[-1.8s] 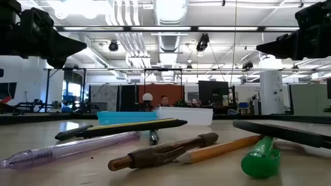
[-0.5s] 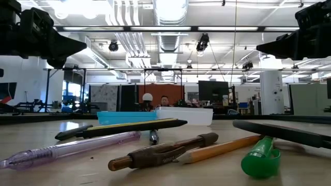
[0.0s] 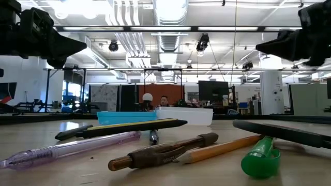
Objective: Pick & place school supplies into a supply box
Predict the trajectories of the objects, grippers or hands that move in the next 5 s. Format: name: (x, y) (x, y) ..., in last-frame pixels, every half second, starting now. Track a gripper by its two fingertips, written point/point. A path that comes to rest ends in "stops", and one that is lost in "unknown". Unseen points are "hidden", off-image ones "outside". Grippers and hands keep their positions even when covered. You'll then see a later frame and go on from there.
black pen with red accent: (286, 134) (286, 134) (286, 134) (286, 134) (286, 134) (286, 134) (288, 135) (289, 135) (289, 135) (288, 131) (286, 124)
orange wooden pencil: (223, 149) (223, 149) (223, 149) (223, 149) (223, 149) (223, 149) (218, 147) (215, 145) stops
green pen: (262, 156) (262, 156) (262, 156) (262, 156) (262, 156) (262, 156) (267, 156) (270, 156) (270, 156) (268, 155) (263, 155)
robot's right gripper: (257, 49)/(256, 48) (266, 34)/(264, 32) (253, 34)/(252, 38) (248, 77)/(249, 81) (247, 66)/(251, 72) (249, 71)/(255, 79) (253, 115)/(277, 124) (232, 113)/(259, 118) (247, 102)/(277, 107) (257, 124)/(282, 125) (263, 143)/(288, 143)

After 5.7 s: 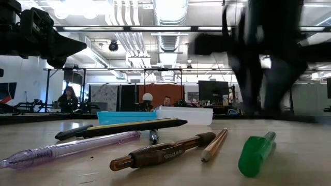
black pen with red accent: (283, 115) (215, 62) (186, 81) (181, 98) (178, 99) (175, 100) (176, 100) hidden hidden hidden hidden
green pen: (257, 154) (267, 155) (279, 157) stops
white plastic box: (184, 116) (184, 116) (184, 116) (182, 116) (178, 116) (173, 116) stops
blue box lid: (127, 118) (127, 118) (127, 118) (126, 118) (121, 118) (117, 118) stops
robot's left gripper: (85, 50)/(85, 50) (85, 50)/(85, 50) (85, 50)/(85, 50) (85, 50)/(85, 50) (85, 50)/(85, 50) (85, 50)/(85, 50) (85, 50)/(85, 50) (85, 50)/(85, 50) (85, 50)/(85, 50) (85, 50)/(85, 50) (86, 43)/(86, 43)
robot's right gripper: (251, 112)/(259, 113) (193, 63)/(198, 64) (169, 79)/(172, 80) (163, 95)/(166, 96) (159, 107)/(163, 109) (159, 99)/(163, 101) (159, 98)/(164, 100) (159, 105)/(166, 106) (178, 92)/(184, 92) (266, 89)/(247, 90) (273, 94)/(257, 95)

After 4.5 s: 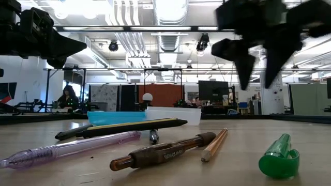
dark grey pen: (74, 132) (74, 132) (74, 132) (74, 132) (74, 132) (74, 132) (74, 132) (74, 132) (76, 132) (92, 131) (154, 85)
black pen: (132, 128) (132, 128) (132, 128) (132, 128) (132, 128) (132, 128) (132, 128) (132, 128) (132, 128) (160, 125) (155, 126)
yellow pen: (132, 125) (132, 125) (132, 125) (132, 125) (132, 125) (132, 125) (132, 125) (132, 125) (132, 125) (140, 125) (140, 125)
robot's left gripper: (85, 50)/(85, 50) (86, 43)/(86, 43) (87, 42)/(87, 42) (80, 34)/(80, 34) (121, 33)/(121, 33) (103, 64)/(103, 64) (113, 85)/(102, 84) (98, 113)/(80, 114) (99, 135)/(83, 137) (97, 128)/(95, 129) (154, 86)/(153, 86)
robot's right gripper: (266, 89)/(247, 90) (273, 94)/(257, 95) (253, 96)/(247, 96) (248, 99)/(243, 99) (256, 97)/(251, 98) (265, 90)/(259, 92) (268, 92)/(262, 93) (272, 96)/(265, 97) (273, 97)/(266, 98) (269, 94)/(263, 94) (254, 77)/(253, 77)

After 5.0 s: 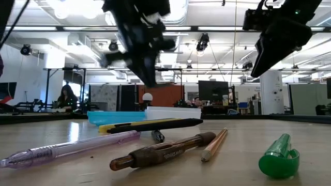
dark grey pen: (154, 85) (165, 99) hidden hidden hidden hidden hidden hidden hidden hidden hidden
orange wooden pencil: (215, 145) (215, 145) (215, 145) (215, 145) (215, 145) (215, 145) (203, 143) (184, 136) (176, 132) stops
brown pen: (163, 151) (163, 151) (163, 151) (163, 151) (163, 151) (163, 151) (158, 150) (138, 146) (128, 144) (124, 144) (109, 136)
translucent purple pen: (70, 149) (70, 149) (70, 149) (70, 149) (70, 149) (70, 149) (70, 149) (69, 149) (69, 149) (69, 149) (49, 140)
black pen: (155, 126) (155, 126) (155, 126) (155, 126) (155, 126) (155, 126) (155, 126) (140, 127) (132, 127) (132, 127) (126, 127)
yellow pen: (140, 125) (140, 125) (140, 125) (140, 125) (140, 125) (140, 125) (140, 125) (136, 125) (133, 125) (133, 125) (127, 125)
silver-tipped pen: (158, 136) (158, 136) (158, 136) (158, 136) (158, 136) (158, 136) (158, 136) (148, 133) (144, 132) hidden (110, 127)
robot's left gripper: (154, 86)/(153, 86) (168, 106)/(168, 106) (176, 97)/(170, 101) (152, 77)/(149, 78) (117, 70)/(117, 64) (80, 76)/(76, 70) (52, 86)/(42, 81) (48, 87)/(42, 83) (75, 67)/(74, 58) (77, 70)/(77, 62) (77, 70)/(76, 62)
robot's right gripper: (254, 77)/(253, 77) (255, 78)/(254, 78) (257, 81)/(256, 81) (267, 85)/(256, 86) (247, 102)/(232, 102) (262, 97)/(241, 100) (226, 146)/(217, 145) (175, 128)/(171, 126) (187, 110)/(183, 109) (164, 128)/(159, 128) (116, 125)/(117, 124)

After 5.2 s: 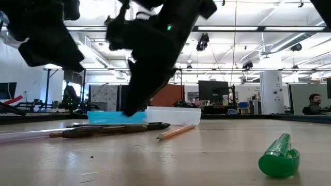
orange wooden pencil: (176, 132) (176, 132) (176, 132) (176, 132) (176, 132) (176, 132) (180, 133) (184, 133) (188, 133) (202, 137) (209, 139)
robot's left gripper: (83, 67)/(83, 58) (128, 85)/(132, 75) (166, 100)/(167, 99) (161, 101)/(162, 101) (151, 112)/(151, 112) (138, 105)/(138, 105) (143, 100)/(143, 100) (143, 101)/(143, 101) (118, 90)/(118, 90) (137, 117)/(140, 114) (124, 139)/(127, 138)
robot's right gripper: (127, 112)/(129, 112) (221, 111)/(217, 111) (245, 100)/(243, 101) (229, 101)/(224, 101) (218, 99)/(211, 96) (195, 116)/(187, 113) (196, 130)/(186, 126) (206, 130)/(203, 130) (206, 104)/(204, 105) (238, 110)/(230, 111) (244, 118)/(235, 118)

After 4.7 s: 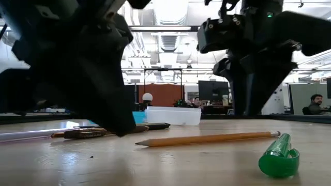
orange wooden pencil: (208, 139) (209, 139) (209, 139) (209, 139) (209, 139) (209, 139) (210, 140) (210, 140) (210, 140) (212, 139) (220, 126)
robot's left gripper: (130, 131)/(133, 129) (126, 137)/(129, 136) (137, 112)/(137, 112) (138, 113)/(138, 114) (143, 136)/(143, 136) (150, 134)/(150, 134) (151, 132)/(151, 132) (148, 125)/(148, 125) (143, 139)/(143, 139) (146, 134)/(146, 134) (154, 140)/(154, 140)
robot's right gripper: (247, 116)/(237, 116) (233, 114)/(227, 113) (277, 103)/(267, 105) (298, 115)/(288, 114) (285, 107)/(277, 106) (283, 107)/(275, 106) (277, 106)/(270, 105) (276, 108)/(269, 106) (277, 110)/(270, 108) stops

